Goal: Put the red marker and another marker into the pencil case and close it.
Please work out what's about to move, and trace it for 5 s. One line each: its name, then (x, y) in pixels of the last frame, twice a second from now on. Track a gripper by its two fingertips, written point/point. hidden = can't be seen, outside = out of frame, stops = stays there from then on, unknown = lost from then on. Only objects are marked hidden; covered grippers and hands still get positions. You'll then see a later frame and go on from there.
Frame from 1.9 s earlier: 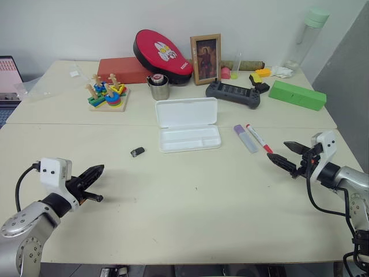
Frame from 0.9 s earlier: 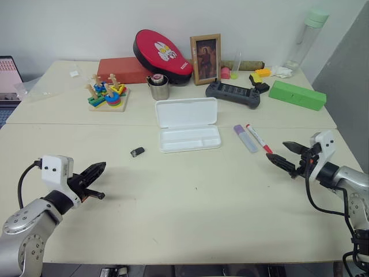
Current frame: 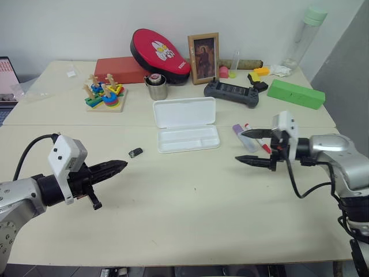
white plastic pencil case: (187, 125) (187, 125) (187, 125) (189, 130) (192, 134) (193, 150) (192, 163) (194, 169) stops
left gripper: (127, 162)/(127, 164) (133, 155)/(133, 156) (133, 154)/(134, 155) (136, 153)/(136, 154) (138, 152)/(139, 154) (140, 152)/(140, 153) (140, 151)/(140, 153) (140, 151)/(140, 152) (140, 151)/(140, 153) (143, 151)/(143, 153) (150, 157)/(151, 159)
right gripper: (241, 134)/(235, 158) (206, 145)/(207, 170) (206, 143)/(205, 164) (208, 150)/(207, 163) (210, 157)/(209, 163) (214, 173)/(214, 178) (215, 188)/(215, 194) (215, 191)/(216, 202) (215, 184)/(219, 209) (231, 145)/(229, 174) (255, 117)/(243, 136)

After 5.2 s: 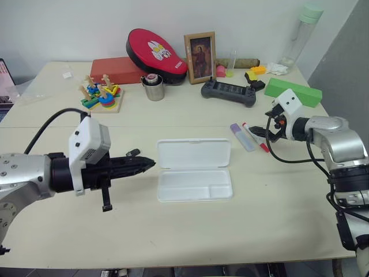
red and white marker: (257, 138) (257, 138) (261, 134) (262, 131) (244, 135) (204, 157) (204, 172) (201, 175) (201, 181) (201, 180) (201, 177)
left gripper: (155, 162)/(155, 163) (172, 137)/(173, 139) (172, 134)/(172, 136) (169, 133)/(170, 135) (163, 125)/(164, 127) (155, 112)/(156, 114) (155, 111)/(155, 113) (155, 110)/(155, 112) (156, 112)/(156, 114) (156, 115)/(156, 116) (156, 116)/(156, 118)
right gripper: (265, 114)/(248, 128) (266, 122)/(251, 135) (258, 130)/(252, 136) (260, 128)/(256, 131) (242, 130)/(238, 135) (200, 152)/(198, 159) (198, 166)/(197, 174) (196, 154)/(193, 171) (212, 123)/(202, 145) (239, 112)/(223, 126) (244, 122)/(233, 134)

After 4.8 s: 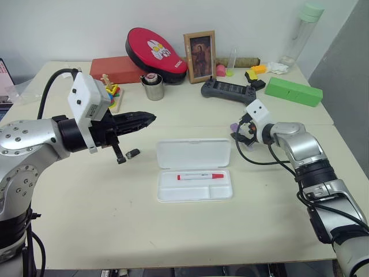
translucent marker with purple cap: (243, 138) (246, 136) (237, 141) (214, 156) (190, 170) (183, 184) (184, 186) (184, 190) stops
left gripper: (156, 116)/(156, 118) (156, 116)/(156, 117) (156, 120)/(157, 121) (157, 130)/(158, 132) (158, 140)/(159, 142) (157, 140)/(157, 141) (157, 140)/(158, 141) (158, 139)/(159, 141) (133, 134)/(139, 138) (108, 128)/(119, 136) (123, 133)/(135, 144)
right gripper: (243, 120)/(230, 134) (245, 125)/(237, 134) (236, 133)/(229, 141) (209, 148)/(204, 158) (182, 162)/(179, 175) (175, 176)/(173, 188) (176, 178)/(174, 191) (178, 168)/(175, 188) (186, 143)/(182, 164) (194, 118)/(189, 140) (195, 118)/(188, 139)

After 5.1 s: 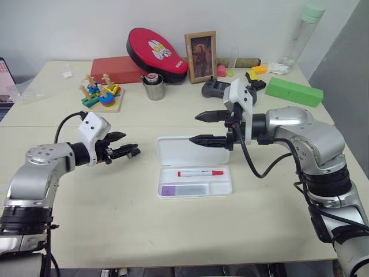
small black eraser: (135, 153) (135, 153) (135, 153) (133, 153) (132, 152) (129, 144) (158, 118) (201, 156) (213, 170) (219, 181) (225, 186)
left gripper: (126, 134)/(138, 145) (129, 141)/(140, 148) (133, 142)/(143, 149) (135, 146)/(142, 152) (135, 149)/(140, 153) (133, 141)/(137, 144) (162, 114)/(166, 119) (205, 153)/(208, 159) (218, 167)/(220, 173) (223, 171)/(225, 182) (222, 162)/(229, 185)
right gripper: (195, 118)/(189, 139) (197, 117)/(190, 138) (197, 117)/(191, 138) (197, 117)/(191, 138) (197, 117)/(191, 138) (208, 125)/(204, 148) (213, 138)/(214, 163) (217, 138)/(217, 163) (234, 154)/(237, 178) (236, 155)/(240, 179) (236, 155)/(239, 179)

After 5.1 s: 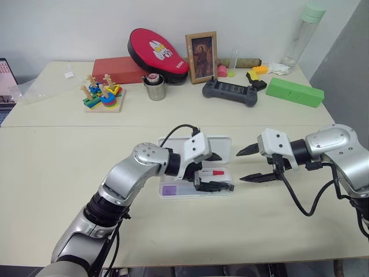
small black eraser: (227, 186) (227, 186) (227, 186) (227, 186) (227, 186) (226, 187) (224, 188) (223, 188) (222, 188) (220, 187) (219, 184)
left gripper: (222, 159)/(230, 186) (215, 130)/(226, 160) (193, 100)/(209, 126) (180, 93)/(199, 118) (177, 91)/(195, 116) (176, 90)/(194, 114) stops
right gripper: (236, 155)/(239, 179) (238, 158)/(240, 181) (234, 162)/(236, 183) (234, 177)/(234, 178) (235, 184)/(235, 186) (237, 184)/(237, 186) (238, 182)/(238, 184) (232, 189)/(233, 191) (225, 187)/(226, 188) (223, 184)/(223, 185) (223, 180)/(224, 182)

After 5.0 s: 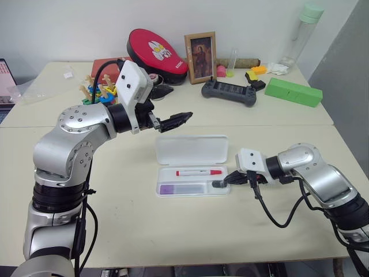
left gripper: (174, 89)/(193, 113) (166, 92)/(184, 115) (160, 98)/(175, 117) (163, 115)/(167, 122) (168, 124)/(169, 126) (176, 128)/(176, 130) (184, 132)/(184, 134) (191, 130)/(191, 131) (193, 118)/(193, 120) (190, 133)/(190, 135) (191, 144)/(191, 145)
right gripper: (223, 180)/(224, 182) (224, 172)/(225, 173) (225, 161)/(225, 162) (224, 150)/(224, 152) (227, 145)/(227, 147) (236, 144)/(236, 146) (246, 143)/(246, 145) stops

